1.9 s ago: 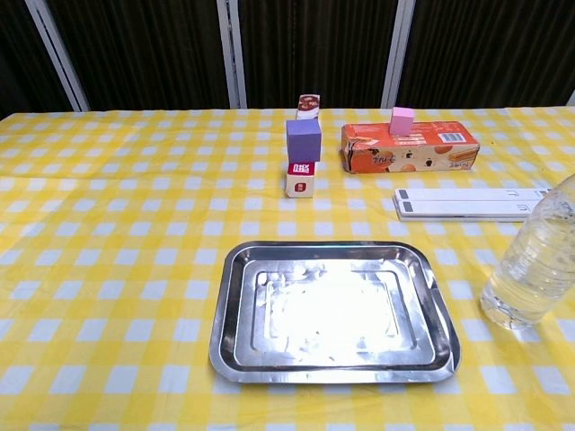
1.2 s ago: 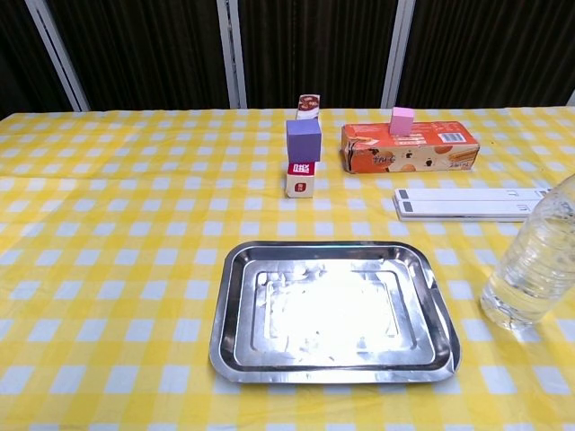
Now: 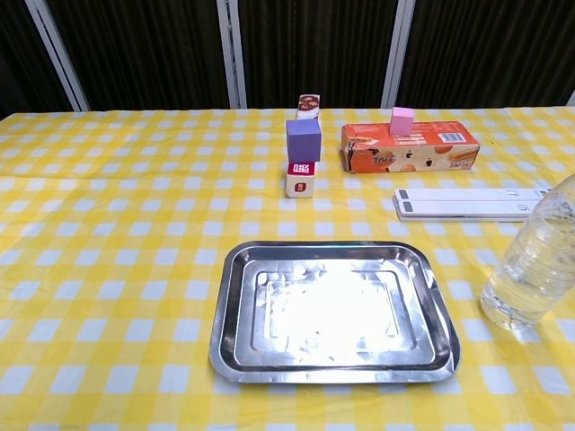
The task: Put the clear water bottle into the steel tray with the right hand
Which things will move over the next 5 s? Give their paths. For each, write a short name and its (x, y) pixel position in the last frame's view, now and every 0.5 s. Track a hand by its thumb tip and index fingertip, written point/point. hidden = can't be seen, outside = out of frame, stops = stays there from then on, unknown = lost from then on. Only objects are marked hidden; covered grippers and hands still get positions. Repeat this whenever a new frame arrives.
clear water bottle: (546, 250) (546, 250) (542, 245) (545, 242) (543, 219) (528, 189) (521, 131) (561, 45) (543, 151) (573, 25) (564, 130)
right robot hand: outside (573, 301)/(557, 220) (539, 313)/(501, 234) (508, 264)/(499, 231) (501, 231)/(494, 208) (478, 207)/(474, 189) (470, 152)/(466, 135) (513, 42)/(510, 24) (486, 173)/(482, 156) (538, 5)/(530, 0) (510, 150)/(505, 130)

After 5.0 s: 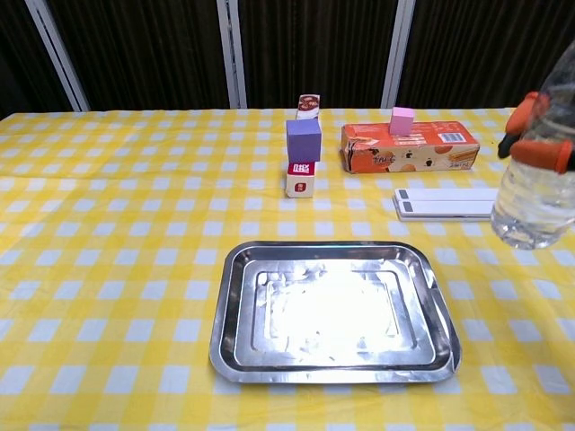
clear water bottle: (564, 130) (548, 148) (568, 139) (508, 147) (522, 153) (573, 162) (470, 181) (402, 212) (391, 238) (394, 251) (422, 251)
right robot hand: (510, 150)/(505, 130) (495, 168)/(491, 149) (544, 158)/(538, 139) (460, 180)/(457, 160) (487, 184)/(485, 165) (548, 181)/(544, 162) (406, 219)/(406, 198) (345, 239)/(349, 221) (339, 267)/(339, 247) (346, 280)/(343, 242) (399, 277)/(388, 213)

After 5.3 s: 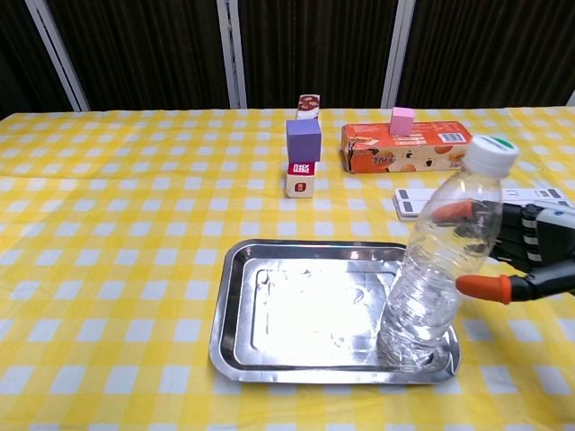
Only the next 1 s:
right robot hand: (456, 284)/(432, 216) (573, 319)/(528, 245) outside

